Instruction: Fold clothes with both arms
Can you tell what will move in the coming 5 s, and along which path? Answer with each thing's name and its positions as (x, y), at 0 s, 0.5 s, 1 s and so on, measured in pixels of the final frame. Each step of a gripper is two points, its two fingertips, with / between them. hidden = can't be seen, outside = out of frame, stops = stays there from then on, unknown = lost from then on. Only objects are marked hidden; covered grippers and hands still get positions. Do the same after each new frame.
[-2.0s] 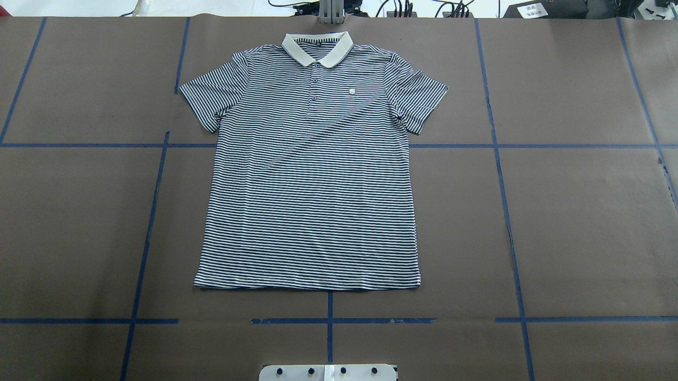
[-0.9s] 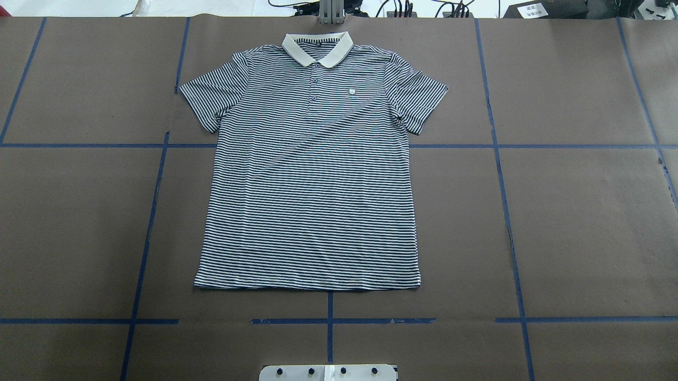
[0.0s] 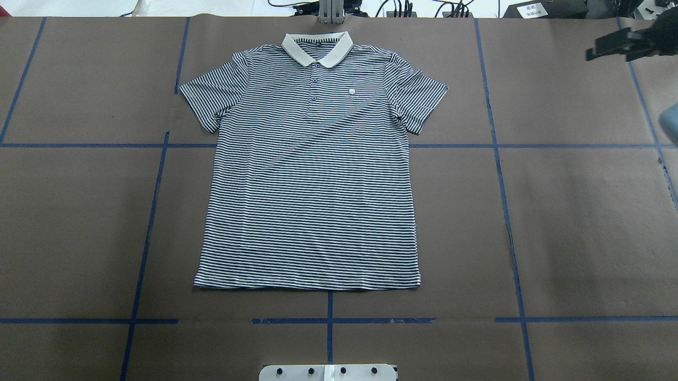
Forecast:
robot's right gripper: (563, 55)/(600, 57) (463, 61)/(492, 68) (435, 74)/(460, 81) (434, 83)/(456, 88) (434, 88)/(452, 92) (441, 88)/(451, 91) (439, 83)/(440, 83) (414, 74)/(414, 74) (374, 77)/(375, 77) (360, 76)/(361, 76) (353, 79)/(359, 81)

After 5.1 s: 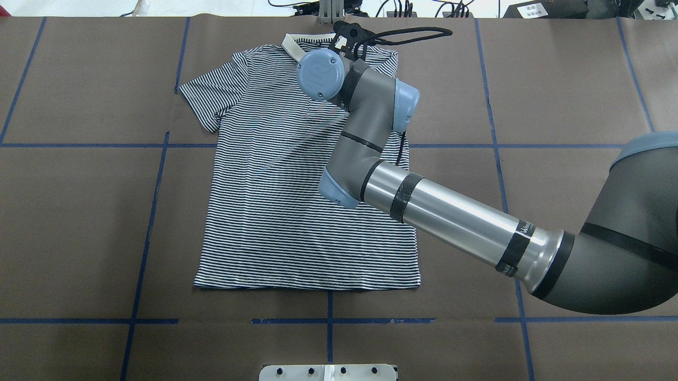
robot's left gripper: outside outside outside/(10, 51) (96, 46)/(129, 59) (150, 73)/(180, 73) (169, 81)/(190, 81) (175, 81)/(193, 81) (177, 86)/(194, 86) (180, 88)/(195, 89) (191, 86)/(192, 86) (216, 69)/(216, 69)
robot's right gripper: (350, 78)/(360, 81) (336, 62)/(371, 71) (395, 54)/(435, 56) (501, 49)/(542, 44) (575, 61)/(612, 53) (582, 62)/(619, 55) stops

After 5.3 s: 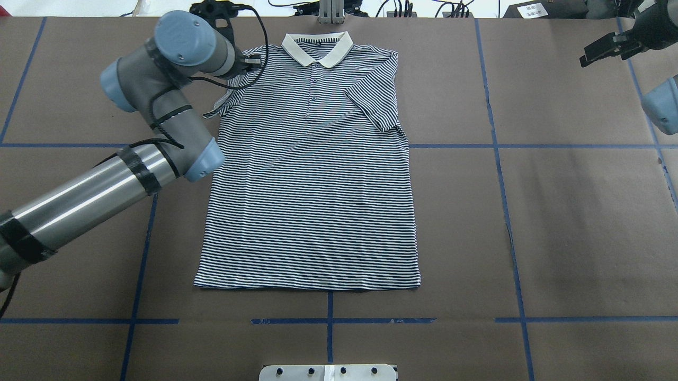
robot's left gripper: (244, 71)/(244, 71) (275, 84)/(276, 84) (270, 82)/(298, 85) (247, 99)/(283, 105) (213, 138)/(249, 145) (189, 204)/(226, 207) (191, 252)/(214, 250) (194, 271)/(213, 269) (196, 276)/(214, 275) stops
robot's right gripper: (583, 63)/(620, 56) (583, 64)/(621, 58) (577, 62)/(614, 56) (516, 78)/(554, 82) (461, 165)/(502, 177) (428, 242)/(468, 256) stops

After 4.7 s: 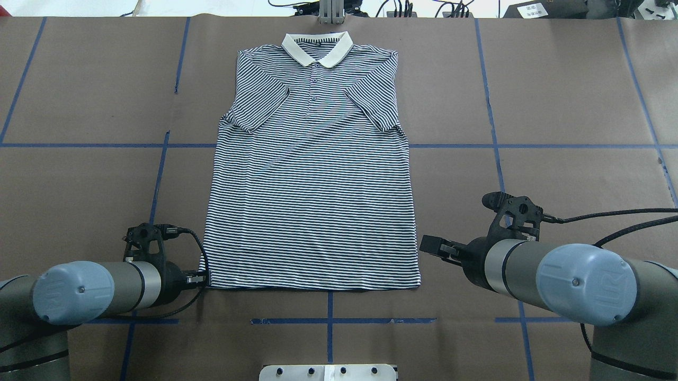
striped polo shirt: (311, 168) (312, 168) (312, 168) (312, 168) (312, 168) (312, 168) (313, 168) (314, 169) (317, 176) (320, 204) (322, 198)
robot's left gripper: (197, 277)/(212, 276) (201, 276)/(207, 276) (206, 278)/(207, 278) (214, 277)/(214, 277) (216, 277)/(216, 277) (216, 276)/(217, 276) (217, 276)/(217, 276) (218, 276)/(218, 276) (213, 281)/(213, 281) (173, 314)/(174, 314) (198, 242)/(199, 242)
robot's right gripper: (426, 246)/(467, 261) (426, 246)/(466, 261) (421, 256)/(452, 269) (405, 264)/(430, 274) (402, 269)/(427, 279) (404, 272)/(426, 281) (407, 273)/(424, 280) (414, 275)/(415, 275) (427, 273)/(428, 273) (480, 294)/(481, 295) (451, 233)/(452, 233)

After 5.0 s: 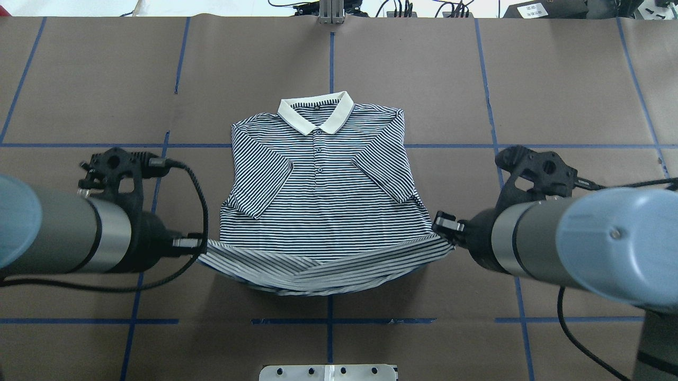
striped polo shirt: (322, 199) (322, 190) (321, 181) (321, 172) stops
robot's left gripper: (197, 249)/(197, 249) (198, 155)/(198, 155) (214, 124)/(215, 124) (225, 123)/(225, 123) (223, 126)/(224, 126) (213, 124)/(230, 128) (193, 129)/(229, 139) (189, 157)/(225, 165) (202, 190)/(237, 195) (216, 215)/(237, 215) (211, 227)/(232, 227)
robot's right gripper: (452, 239)/(453, 239) (436, 144)/(437, 145) (415, 111)/(416, 112) (412, 112)/(412, 112) (416, 116)/(417, 117) (405, 111)/(432, 121) (413, 113)/(449, 121) (423, 114)/(460, 121) (424, 114)/(462, 121) stops

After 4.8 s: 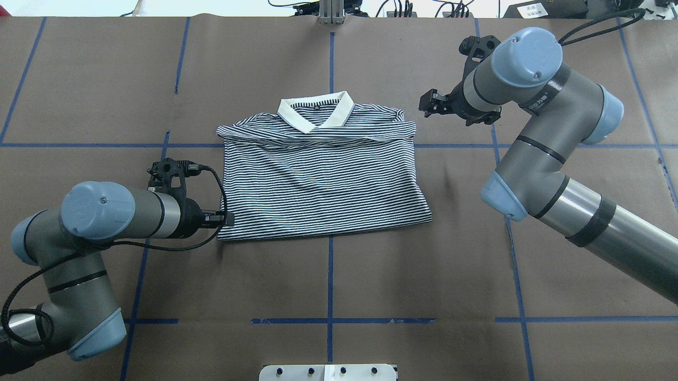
striped polo shirt: (321, 170) (321, 170) (321, 170) (321, 170) (321, 170) (318, 170) (299, 166) (277, 152) (258, 134) (251, 130) (251, 130)
robot's left gripper: (213, 221)/(234, 221) (214, 234)/(232, 234) (217, 236)/(233, 235) (217, 237)/(233, 236) (221, 237)/(231, 237) (222, 236)/(223, 236) (189, 198)/(190, 198) (170, 118)/(170, 118) (171, 70)/(172, 71) (150, 60)/(170, 68) (137, 55)/(169, 70)
robot's right gripper: (427, 114)/(465, 122) (430, 116)/(468, 124) (431, 116)/(468, 124) (432, 117)/(469, 125) (432, 117)/(470, 125) (432, 118)/(470, 125) (432, 118)/(470, 125) (431, 117)/(469, 125) (431, 116)/(469, 124) (410, 114)/(446, 126) (356, 100)/(381, 117)

